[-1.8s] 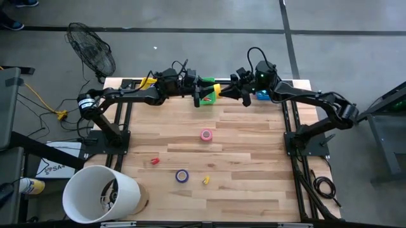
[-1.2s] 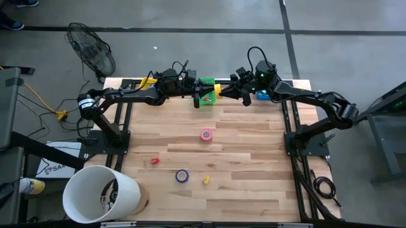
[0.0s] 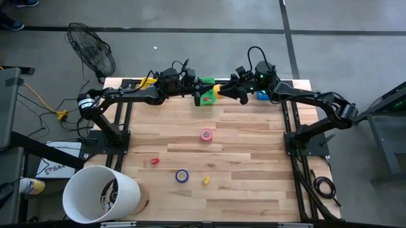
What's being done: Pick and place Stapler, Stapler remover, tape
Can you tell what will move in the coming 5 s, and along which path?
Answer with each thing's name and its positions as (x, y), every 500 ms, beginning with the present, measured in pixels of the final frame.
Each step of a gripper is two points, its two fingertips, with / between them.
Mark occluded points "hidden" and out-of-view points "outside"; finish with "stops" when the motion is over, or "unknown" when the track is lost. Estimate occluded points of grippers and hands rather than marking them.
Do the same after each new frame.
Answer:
yellow tape roll: (218, 91) (219, 89) (219, 88) (221, 93) (222, 93) (222, 96) (221, 96) (220, 96) (219, 95) (217, 91) (204, 80)
robot's left gripper: (215, 85)/(215, 85) (216, 83)/(216, 83) (216, 84)/(216, 84) (217, 87)/(217, 91) (217, 84)/(218, 91) (217, 83)/(219, 90) (217, 83)/(219, 90) (218, 87)/(219, 90) (218, 88)/(218, 89) (217, 85)/(218, 86) (193, 73)/(194, 74)
robot's right gripper: (218, 93)/(217, 90) (217, 91)/(216, 89) (216, 92)/(216, 91) (220, 98)/(220, 98) (221, 99)/(220, 98) (222, 102)/(221, 101) (220, 102)/(220, 102) (219, 101)/(218, 100) (218, 100)/(217, 98) (222, 99)/(219, 96) (228, 89)/(228, 87)

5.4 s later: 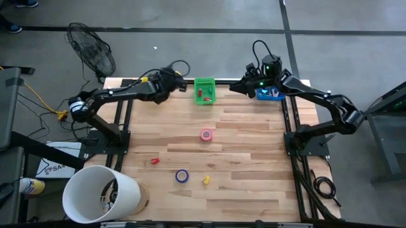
robot's left gripper: (170, 75)/(171, 75) (152, 79)/(154, 78) (146, 85)/(147, 84) (144, 89)/(145, 88) (141, 87)/(141, 86) (140, 88)/(142, 86) (141, 90)/(144, 87) (148, 92)/(151, 89) (154, 91)/(158, 88) (155, 87)/(159, 84) (178, 91)/(182, 92)

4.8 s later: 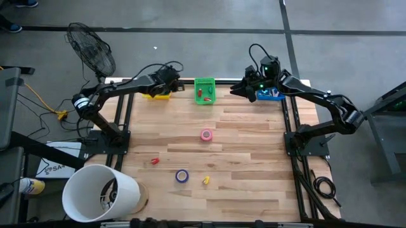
robot's left gripper: (168, 87)/(173, 86) (186, 106)/(190, 107) (187, 126)/(189, 129) (196, 124)/(200, 125) (197, 127)/(201, 128) (202, 128)/(206, 129) (201, 131)/(205, 133) (199, 133)/(203, 135) (195, 133)/(196, 134) (167, 104)/(169, 105) (152, 86)/(153, 85)
robot's right gripper: (230, 93)/(230, 89) (230, 93)/(231, 89) (231, 93)/(231, 90) (231, 95)/(232, 92) (234, 100)/(236, 97) (237, 104)/(239, 101) (243, 109)/(245, 105) stops

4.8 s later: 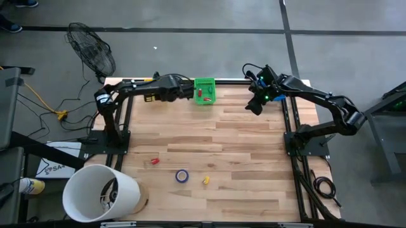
robot's left gripper: (158, 92)/(159, 92) (147, 81)/(149, 81) (144, 85)/(145, 84) (146, 84)/(148, 83) (144, 83)/(149, 81) (143, 82)/(149, 80) (145, 87)/(151, 85) (147, 83)/(154, 82) (157, 86)/(164, 89) (171, 112)/(176, 118) (180, 148)/(183, 155)

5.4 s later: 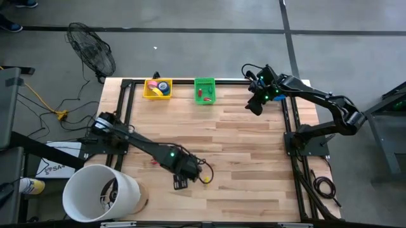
robot's left gripper: (182, 164)/(183, 172) (184, 167)/(185, 176) (183, 167)/(184, 175) (182, 168)/(182, 169) (177, 143)/(177, 144) (165, 108)/(166, 109) (151, 87)/(152, 88) (147, 81)/(149, 82) (144, 87)/(146, 88) (147, 87)/(149, 88) (145, 86)/(150, 88)

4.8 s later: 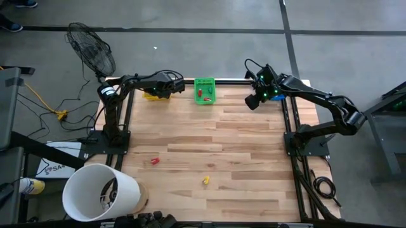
robot's left gripper: (146, 86)/(150, 87) (144, 87)/(150, 89) (148, 84)/(154, 86) (157, 83)/(163, 87) (163, 104)/(168, 110) (159, 130)/(163, 136) (154, 157)/(157, 164) (152, 163)/(155, 170) (154, 164)/(158, 171) (153, 165)/(157, 171) (151, 161)/(154, 168)
robot's right gripper: (245, 103)/(250, 100) (245, 103)/(250, 100) (245, 103)/(250, 100) (245, 103)/(250, 100) (246, 104)/(249, 100) (245, 105)/(248, 101) (245, 107)/(247, 102) (242, 115)/(242, 110) (245, 120)/(242, 113) stops

